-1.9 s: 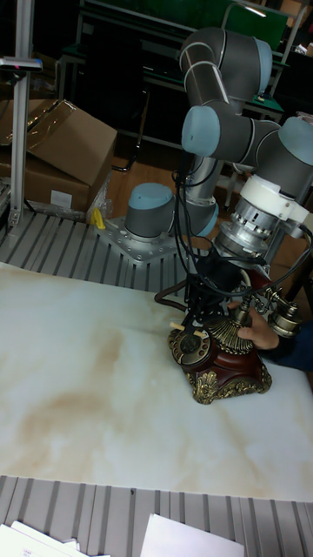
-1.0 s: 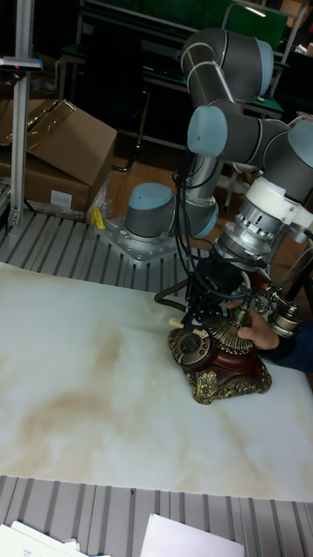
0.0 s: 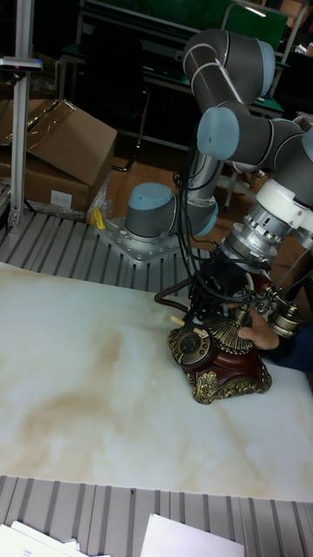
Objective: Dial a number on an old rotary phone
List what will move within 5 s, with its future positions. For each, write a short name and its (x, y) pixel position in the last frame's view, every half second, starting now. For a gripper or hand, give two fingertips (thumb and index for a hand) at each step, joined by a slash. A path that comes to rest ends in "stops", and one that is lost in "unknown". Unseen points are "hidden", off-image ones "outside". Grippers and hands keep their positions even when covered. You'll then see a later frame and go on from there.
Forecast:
wooden stick: (188, 326) (189, 325) (189, 325) (189, 326) (189, 333) (185, 341) (182, 343) (182, 345) (186, 348) (190, 346) (190, 341)
black robot gripper: (188, 329)/(187, 325) (188, 328)/(187, 323) (188, 328)/(188, 323) (188, 329)/(188, 324) (187, 336)/(188, 330) (183, 343)/(184, 338) (180, 345)/(181, 340) (181, 348)/(181, 342) (186, 350)/(185, 345) (190, 349)/(189, 343) (191, 343)/(189, 338)

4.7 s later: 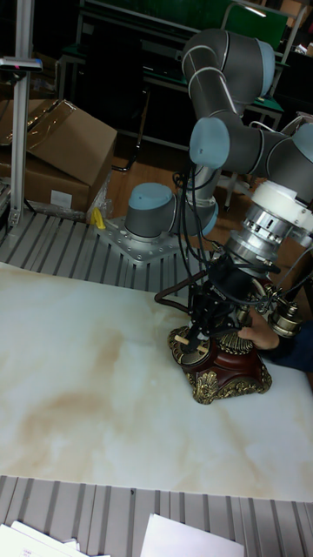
wooden stick: (191, 344) (189, 338) (188, 333) (188, 331) stops
black robot gripper: (191, 347)/(190, 342) (190, 341)/(188, 336) (189, 335)/(186, 330) (189, 333)/(187, 329) stops

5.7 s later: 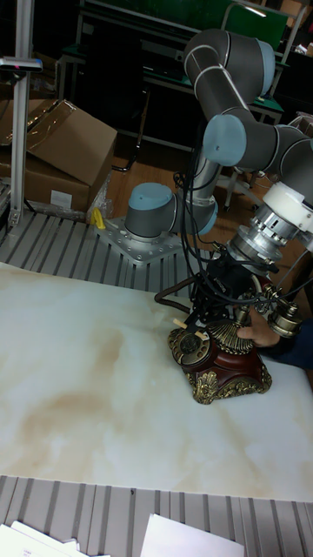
wooden stick: (190, 330) (190, 329) (190, 329) (190, 330) (190, 330) (189, 332) (188, 335) (187, 339) (185, 343) (182, 345) (179, 348)
black robot gripper: (190, 332)/(188, 327) (190, 331)/(189, 326) (190, 331)/(189, 326) (190, 332)/(188, 327) (190, 333)/(188, 328) (189, 334)/(188, 329) (188, 338)/(186, 333) (186, 342)/(185, 337) (185, 345)/(184, 340) (182, 348)/(181, 343) (179, 351)/(178, 346)
human hand: (238, 333)/(230, 307) (237, 333)/(230, 308) (237, 333)/(229, 308) (237, 333)/(229, 309) (237, 334)/(229, 309) (237, 334)/(229, 310) (236, 335)/(228, 310) (236, 335)/(227, 311) (236, 336)/(226, 312) (236, 336)/(225, 313) (236, 337)/(223, 314)

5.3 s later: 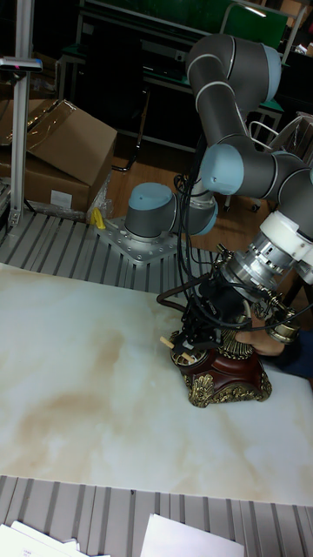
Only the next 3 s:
wooden stick: (177, 350) (172, 352) (168, 356) (165, 361) (162, 368) (163, 381) (164, 395)
black robot gripper: (177, 352)/(176, 348) (171, 354)/(171, 349) (169, 357)/(167, 351) (167, 360)/(164, 354) (164, 362)/(160, 355) (159, 358)/(156, 350) (155, 354)/(152, 344)
human hand: (236, 337)/(222, 315) (236, 337)/(219, 318) (236, 337)/(216, 320) (236, 337)/(214, 322) (236, 337)/(213, 324) (237, 337)/(211, 325) (238, 338)/(210, 326)

